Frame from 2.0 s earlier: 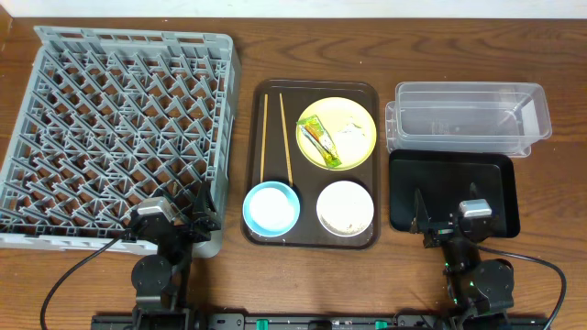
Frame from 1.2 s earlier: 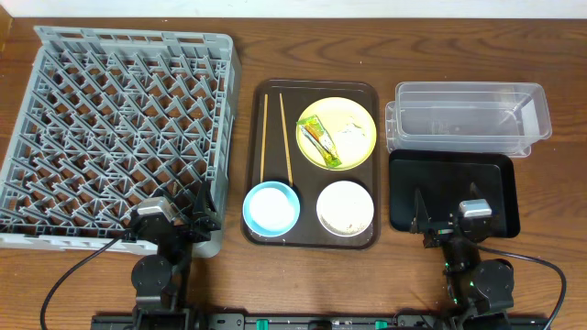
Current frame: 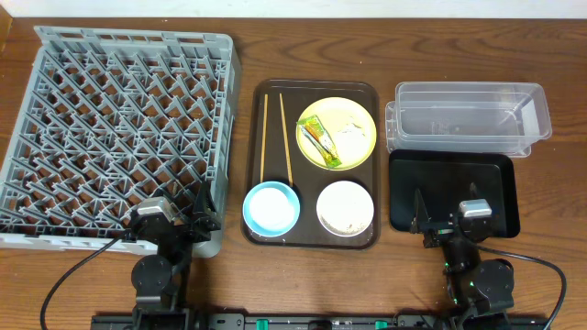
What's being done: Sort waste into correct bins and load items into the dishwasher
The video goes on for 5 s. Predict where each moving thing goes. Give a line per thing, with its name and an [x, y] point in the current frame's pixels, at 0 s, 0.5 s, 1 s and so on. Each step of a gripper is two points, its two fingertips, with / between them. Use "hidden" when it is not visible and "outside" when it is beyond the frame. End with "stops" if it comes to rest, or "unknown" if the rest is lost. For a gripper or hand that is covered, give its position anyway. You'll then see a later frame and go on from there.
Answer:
crumpled white napkin: [349, 134] [349, 134] [349, 134] [349, 134] [349, 134] [349, 134] [349, 134] [349, 134] [349, 134] [349, 134] [375, 110]
left gripper: [154, 186]/[205, 184] [154, 186]/[205, 184] [154, 186]/[205, 184] [154, 186]/[205, 184] [154, 186]/[205, 184] [161, 182]/[214, 185] [176, 162]/[222, 172] [200, 152]/[228, 161] [226, 145]/[234, 152] stops
right gripper: [418, 190]/[473, 183] [418, 190]/[473, 183] [418, 190]/[473, 183] [418, 190]/[473, 183] [418, 190]/[473, 183] [407, 192]/[462, 177] [399, 194]/[443, 175] [373, 170]/[399, 151] [341, 140]/[350, 123] [345, 142]/[348, 124] [374, 120]/[375, 110]

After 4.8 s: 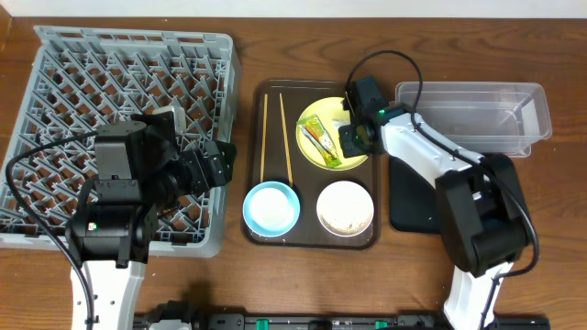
crumpled white napkin: [349, 132] [414, 76] [436, 127] [437, 126] [437, 126] [437, 126] [440, 127] [444, 128] stops
green snack wrapper: [319, 141] [319, 141] [319, 141] [319, 141] [366, 99] [407, 93] [424, 121] stops
white bowl: [345, 208] [345, 208] [345, 208] [345, 208] [345, 208] [345, 208] [345, 208] [345, 205] [344, 198] [343, 191] [371, 174]
rice food scraps: [346, 211] [346, 211] [346, 211] [346, 211] [346, 211] [346, 211] [346, 211] [346, 211] hidden hidden [372, 177]
right gripper: [347, 139]/[348, 127] [415, 92]/[417, 84] [398, 112]/[404, 92] [318, 145]/[327, 135] [365, 109]/[371, 101] [403, 100]/[409, 92] [415, 112]/[425, 102] [394, 120]/[407, 107] [354, 160]/[365, 150] [314, 200]/[324, 193] [345, 175]/[353, 170]

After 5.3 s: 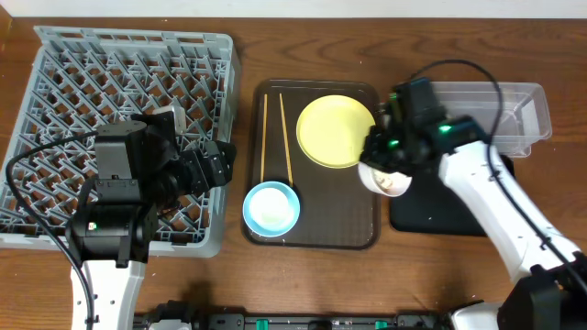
white bowl: [385, 171] [413, 167] [432, 169] [433, 166] [430, 160] [425, 160] [409, 164] [374, 180] [346, 193] stops
rice food scraps: [387, 174] [424, 182] [441, 200] [440, 199] [438, 197] [438, 196] [437, 195] stops
right gripper: [365, 160]/[373, 157] [404, 154]/[413, 149] [432, 160]/[440, 158] [433, 159]/[441, 156] [428, 155]/[437, 152] [422, 154]/[431, 151] [403, 159]/[411, 156] [356, 180]/[365, 176] [317, 197]/[327, 192] [309, 198]/[323, 190] [289, 193]/[303, 184]

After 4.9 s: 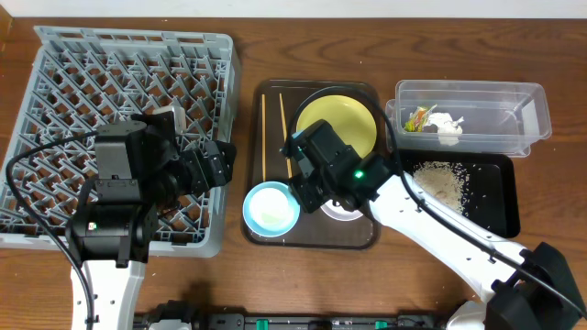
white cup: [271, 207] [271, 211] [289, 171] [298, 158] [290, 167] [296, 163] [249, 153] [154, 176] hidden [105, 221] [104, 221]
left gripper: [226, 145]/[234, 152] [226, 145]/[234, 152] [234, 138]/[242, 142] [263, 148]/[265, 152] [286, 171]/[293, 178] [289, 169]/[297, 175] [247, 153]/[255, 164] [158, 160]/[167, 185] [115, 188]/[121, 202] [112, 183]/[117, 202] [170, 154]/[179, 174]
right gripper: [293, 191]/[307, 182] [277, 203]/[286, 196] [301, 162]/[308, 157] [319, 147]/[319, 138] [313, 152]/[313, 143] [305, 153]/[285, 137] [323, 142]/[324, 119] [338, 137]/[354, 122] [340, 135]/[357, 120] [342, 144]/[359, 130] [344, 141]/[361, 130]

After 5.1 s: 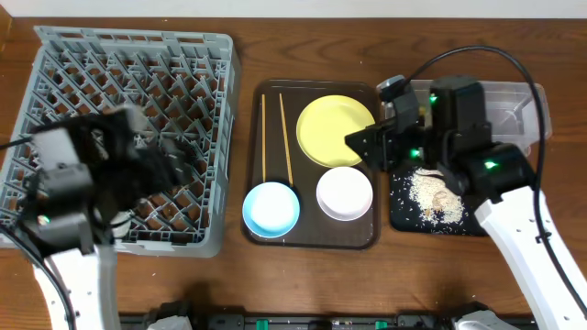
left gripper: [182, 148]/[191, 169] [238, 168]/[245, 171] [238, 165]/[247, 169] [238, 165]/[247, 169] [238, 165]/[247, 169] [238, 165]/[247, 169] [239, 162]/[247, 166] [248, 148]/[255, 158] [269, 143]/[281, 153] [280, 153]/[299, 154] [283, 153]/[293, 153]
right gripper: [345, 140]/[361, 130] [327, 147]/[343, 147] [342, 154]/[360, 150] [397, 170]/[428, 152] [411, 189]/[468, 175] [405, 196]/[458, 181] stops

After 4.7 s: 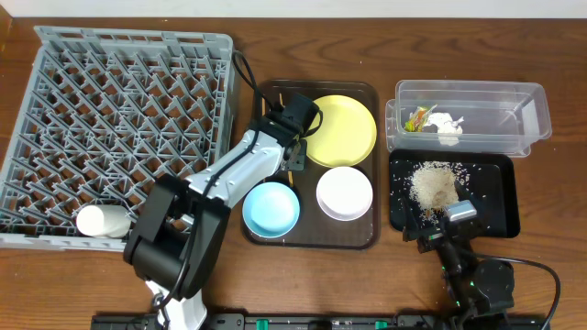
wooden chopstick: [286, 139] [286, 139] [254, 127] [223, 115] [204, 108] hidden hidden hidden hidden hidden hidden
wooden chopstick: [264, 138] [264, 138] [264, 138] [264, 138] [264, 138] [264, 138] [264, 138] [266, 138] [253, 129] [223, 112] hidden
left gripper: [280, 152]/[297, 153] [285, 153]/[291, 153] [255, 145]/[263, 145] [225, 136]/[235, 138] [217, 133]/[229, 135] [240, 139]/[256, 141] [256, 146]/[271, 148] [262, 149]/[271, 150] [250, 145]/[256, 146] [220, 136]/[228, 138] [226, 142]/[242, 145]

